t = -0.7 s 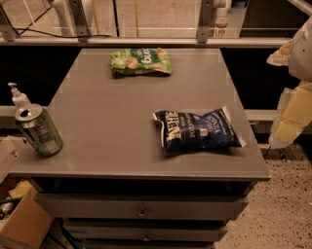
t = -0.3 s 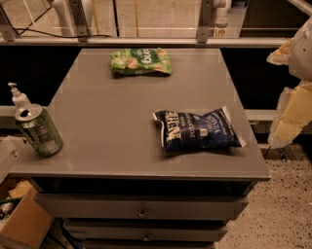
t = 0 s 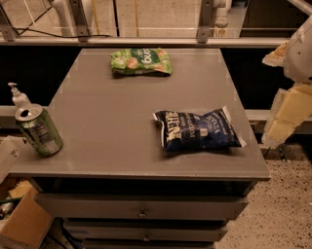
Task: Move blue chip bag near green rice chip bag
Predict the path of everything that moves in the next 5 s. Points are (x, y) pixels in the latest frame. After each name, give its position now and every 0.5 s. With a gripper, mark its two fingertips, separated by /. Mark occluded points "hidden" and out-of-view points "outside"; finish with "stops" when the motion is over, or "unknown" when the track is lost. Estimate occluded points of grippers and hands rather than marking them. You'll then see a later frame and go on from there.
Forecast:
blue chip bag: (198, 130) (198, 130) (198, 130) (197, 130) (195, 131) (194, 130) (195, 125) (198, 112) (202, 85) (201, 84) (197, 79)
robot gripper: (268, 144)/(264, 61) (247, 147)/(245, 74) (233, 154)/(233, 86) (223, 157)/(225, 98) (213, 152)/(216, 109) (207, 143)/(211, 116) (209, 130)/(212, 113) (212, 112)/(215, 102) (218, 86)/(223, 76) (217, 85)/(222, 75) (212, 81)/(216, 71)

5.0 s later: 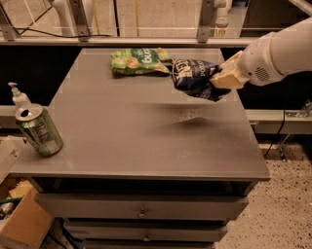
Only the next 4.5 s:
blue chip bag: (197, 79) (190, 72) (185, 69) (181, 67) (176, 66) (173, 66) (170, 67) (169, 67) stops
robot gripper: (212, 81)/(216, 71) (204, 75)/(209, 65) (198, 71)/(202, 62) (191, 69)/(196, 60) (185, 67)/(189, 58) (182, 72)/(189, 51) (179, 76)/(189, 44) (179, 79)/(191, 37) (183, 80)/(199, 32) (187, 80)/(205, 29)

